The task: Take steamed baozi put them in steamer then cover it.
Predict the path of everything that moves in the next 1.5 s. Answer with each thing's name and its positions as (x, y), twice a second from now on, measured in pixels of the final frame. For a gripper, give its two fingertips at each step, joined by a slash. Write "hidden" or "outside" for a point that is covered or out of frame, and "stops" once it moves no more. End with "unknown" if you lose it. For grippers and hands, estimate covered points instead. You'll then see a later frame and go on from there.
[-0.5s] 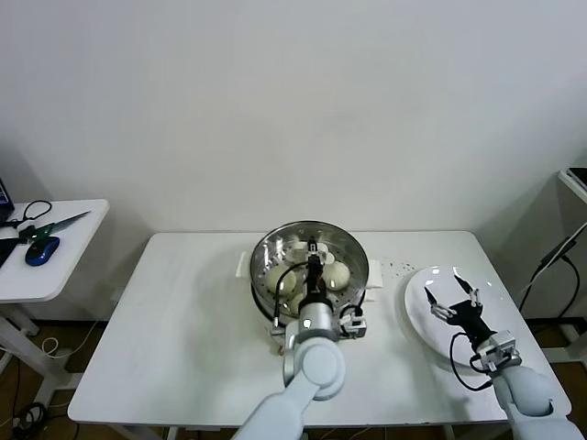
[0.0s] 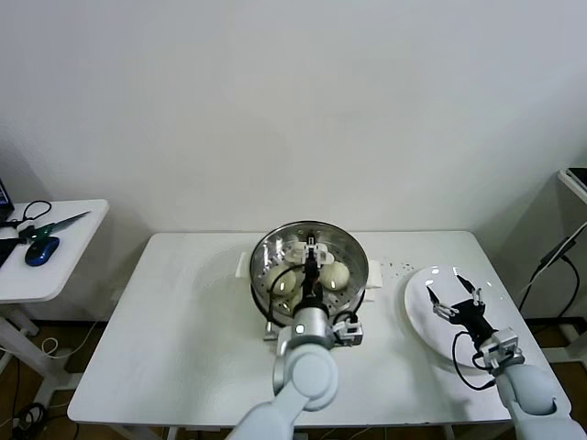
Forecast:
robot's left gripper: (312, 232)/(312, 249) (293, 234)/(298, 262) (216, 239)/(241, 264) (159, 276)/(201, 286)
robot's right gripper: (457, 281)/(427, 291) (463, 277)/(432, 287) (469, 280)/(437, 288) (468, 283)/(436, 290)

